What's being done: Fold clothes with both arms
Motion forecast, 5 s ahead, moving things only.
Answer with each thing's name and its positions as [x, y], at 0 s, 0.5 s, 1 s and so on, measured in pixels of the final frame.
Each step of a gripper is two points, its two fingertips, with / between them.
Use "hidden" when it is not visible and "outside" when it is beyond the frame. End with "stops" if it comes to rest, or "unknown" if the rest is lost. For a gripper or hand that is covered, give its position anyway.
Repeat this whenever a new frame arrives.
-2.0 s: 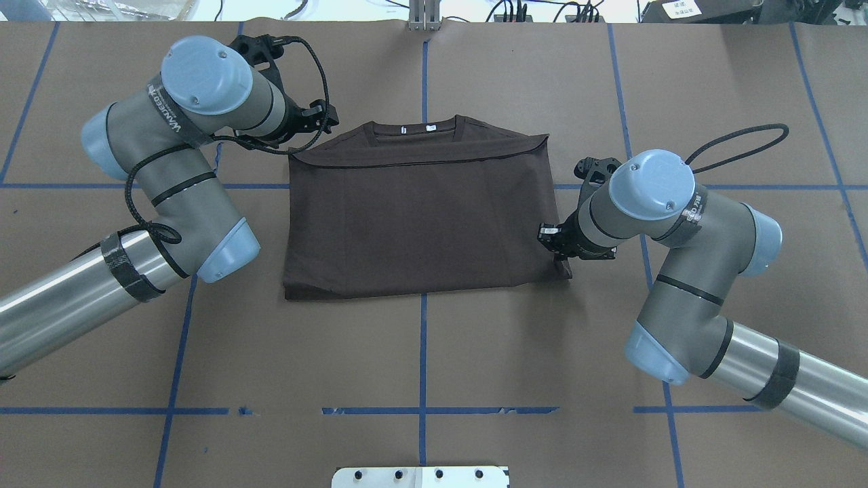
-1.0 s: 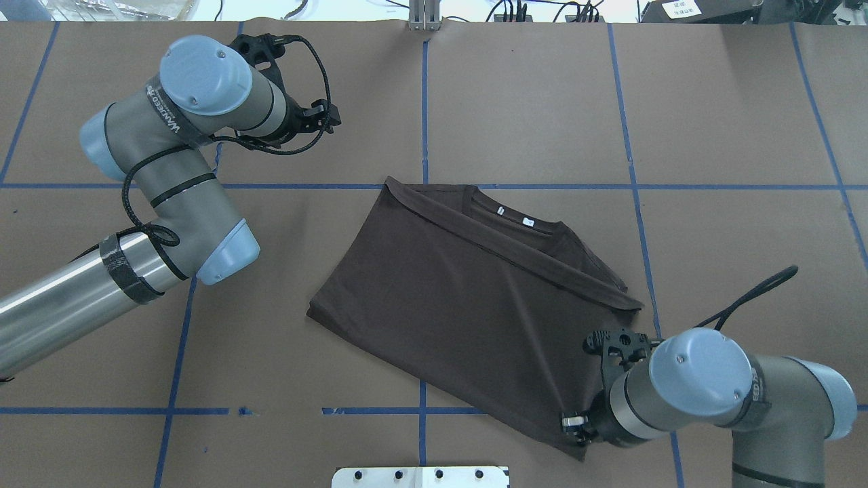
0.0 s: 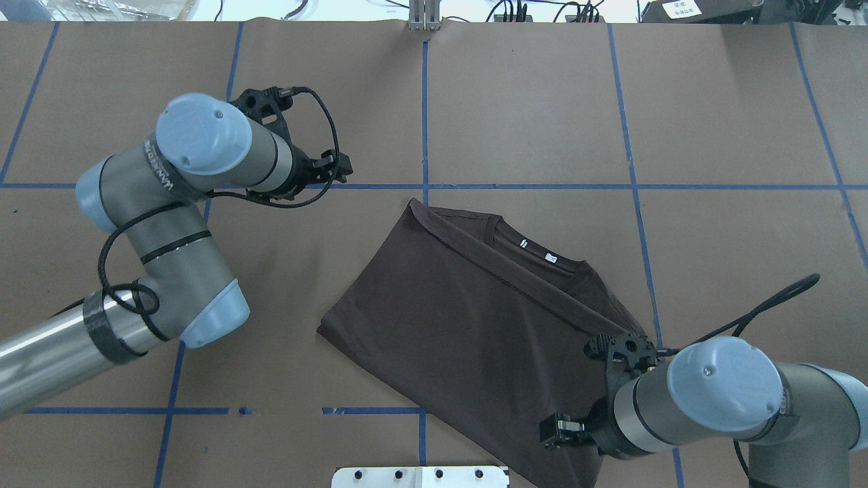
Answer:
dark brown T-shirt: [494, 333] [494, 333] [494, 333] [488, 327] [476, 315] [465, 302] [454, 283] [444, 262] [433, 240] stops
robot's left gripper: [295, 198]/[343, 182] [315, 305]/[362, 281] [321, 329]/[364, 304] [333, 319]/[349, 310] [338, 309]/[340, 309] [337, 235]/[338, 234] [334, 154]/[335, 153] [368, 120]/[369, 119] [357, 103]/[370, 97] [313, 105]/[357, 91] [287, 113]/[340, 101]
robot's right gripper: [550, 443]/[594, 448] [533, 346]/[588, 360] [536, 324]/[591, 339] [537, 321]/[592, 337] [538, 319]/[592, 335] [539, 317]/[593, 334] [543, 307]/[597, 324] [545, 305]/[598, 321] [545, 303]/[598, 320] [516, 287]/[570, 300] [480, 311]/[535, 316]

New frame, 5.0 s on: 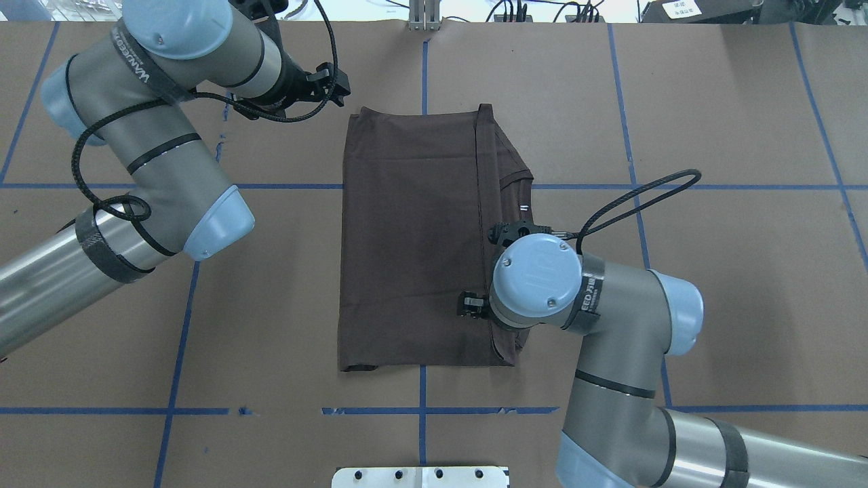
robot's left gripper: [287, 114]/[340, 101] [287, 118]/[340, 106] [292, 122]/[344, 110] [294, 127]/[347, 115] [296, 128]/[348, 115] [301, 130]/[353, 118] [305, 134]/[357, 120] [314, 212]/[361, 191] [327, 314]/[368, 282] [336, 353]/[374, 320] [334, 357]/[369, 328]
robot's right gripper: [480, 312]/[534, 317] [473, 342]/[526, 343] [484, 350]/[537, 348] [493, 346]/[545, 344] [502, 342]/[555, 339] [543, 340]/[596, 336] [554, 320]/[610, 318] [519, 300]/[575, 301] [500, 292]/[556, 297] stops

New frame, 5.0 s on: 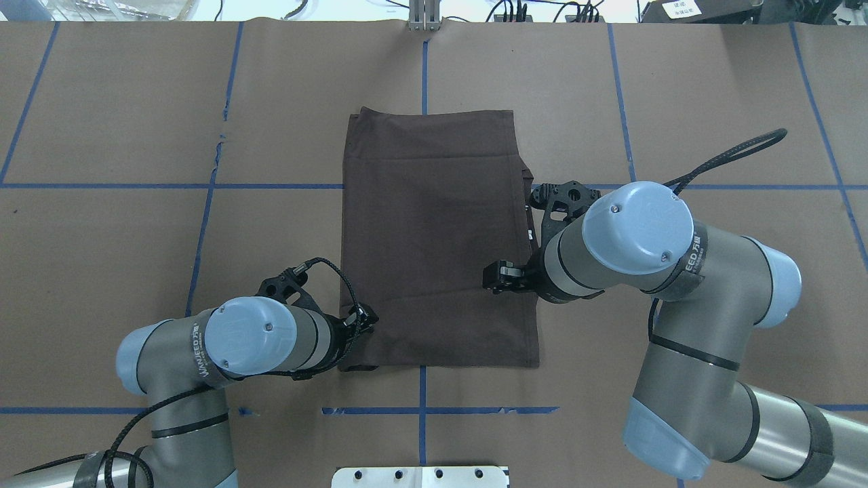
robot's left gripper: [334, 357]/[369, 328] [335, 360]/[369, 332] [344, 362]/[368, 343] [356, 355]/[358, 354] stops
robot's right gripper: [497, 288]/[553, 294] [496, 288]/[553, 294] [498, 289]/[554, 294] [498, 289]/[554, 294] [485, 310]/[538, 330] [488, 329]/[537, 355] [499, 325]/[546, 350] [501, 327]/[548, 351] [502, 329]/[546, 352] [515, 339]/[528, 346] [516, 338]/[520, 340]

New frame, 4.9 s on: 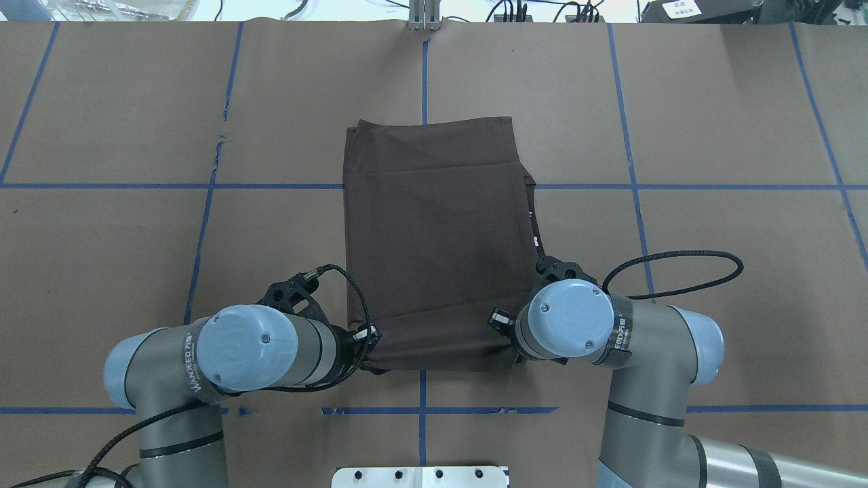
dark brown T-shirt: [439, 247] [432, 278] [425, 309] [423, 303] [423, 286] [424, 274] [424, 265] [423, 250] stops
robot's left gripper: [362, 356]/[363, 355] [361, 357]/[362, 356] [369, 422]/[371, 421] [363, 447]/[365, 446] [351, 358]/[353, 357] [349, 301]/[351, 300] [346, 252]/[348, 251] [316, 193]/[332, 186] [300, 183]/[344, 168] [273, 157]/[321, 142] [99, 71]/[159, 76]
robot's right gripper: [518, 340]/[521, 342] [510, 338]/[514, 340] [505, 367]/[509, 369] [506, 390]/[511, 392] [489, 315]/[493, 318] [491, 262]/[495, 264] [481, 232]/[485, 234] [485, 198]/[498, 204] [487, 153]/[530, 173] [504, 128]/[550, 147] [649, 95]/[705, 100]

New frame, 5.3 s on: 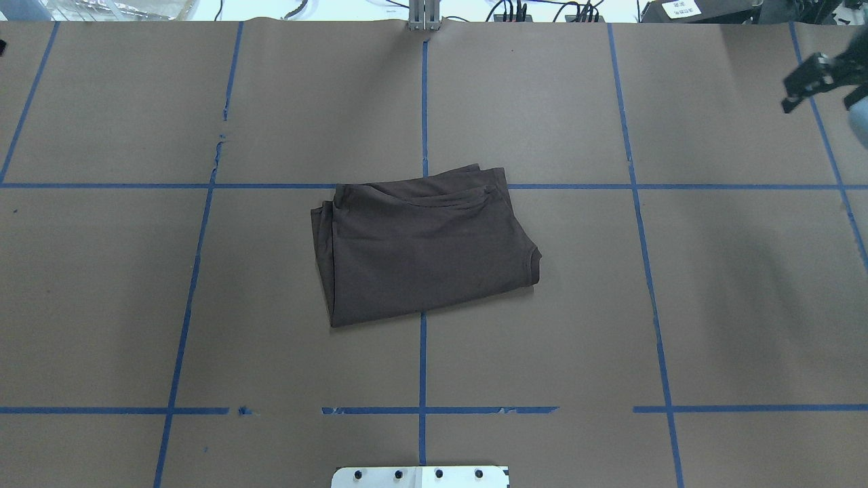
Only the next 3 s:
robot's right gripper: [793, 110]/[850, 107] outside outside outside outside outside outside

